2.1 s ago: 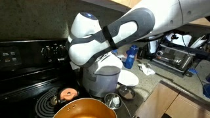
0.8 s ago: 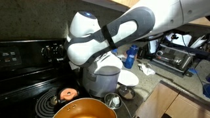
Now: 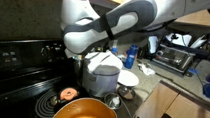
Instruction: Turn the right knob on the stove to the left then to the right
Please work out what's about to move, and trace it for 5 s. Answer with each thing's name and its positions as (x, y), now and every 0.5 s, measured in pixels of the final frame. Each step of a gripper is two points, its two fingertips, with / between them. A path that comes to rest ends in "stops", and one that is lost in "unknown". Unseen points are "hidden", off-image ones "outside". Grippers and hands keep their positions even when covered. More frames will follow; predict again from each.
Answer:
gripper: (74, 55)/(60, 59) (73, 53)/(59, 58) (75, 49)/(62, 53) (75, 46)/(61, 48) (72, 48)/(58, 51) (69, 49)/(54, 51) (68, 49)/(56, 51) (66, 51)/(62, 52) (64, 53)/(64, 53) (64, 54)/(61, 55) (67, 51)/(55, 53)

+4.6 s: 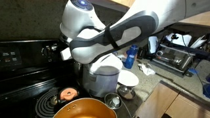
gripper: (64, 53)/(60, 55) (68, 50)/(55, 53) (72, 48)/(57, 51) (70, 48)/(60, 50) (65, 50)/(62, 50) (65, 50)/(62, 50) (65, 50)/(62, 51) (65, 50)/(62, 51) (65, 50)/(62, 51) (67, 53)/(64, 55) (67, 62)/(63, 65)

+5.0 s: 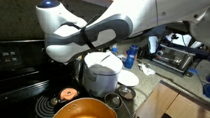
gripper: (67, 62)/(63, 65) (69, 57)/(58, 64) (66, 58)/(51, 65) (72, 56)/(56, 61) (77, 56)/(61, 59) (78, 57)/(62, 60) (75, 58)/(61, 62) (73, 54)/(60, 58) (70, 51)/(58, 54) (67, 50)/(59, 53) (65, 51)/(62, 52)

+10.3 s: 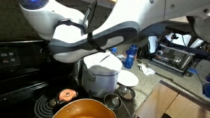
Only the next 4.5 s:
gripper: (64, 51)/(61, 54) (65, 51)/(62, 54) (65, 51)/(63, 54) (65, 52)/(62, 54) (64, 53)/(61, 54) (67, 57)/(58, 59) (68, 57)/(55, 59) (68, 54)/(54, 55) (65, 57)/(48, 59) (71, 58)/(55, 60)

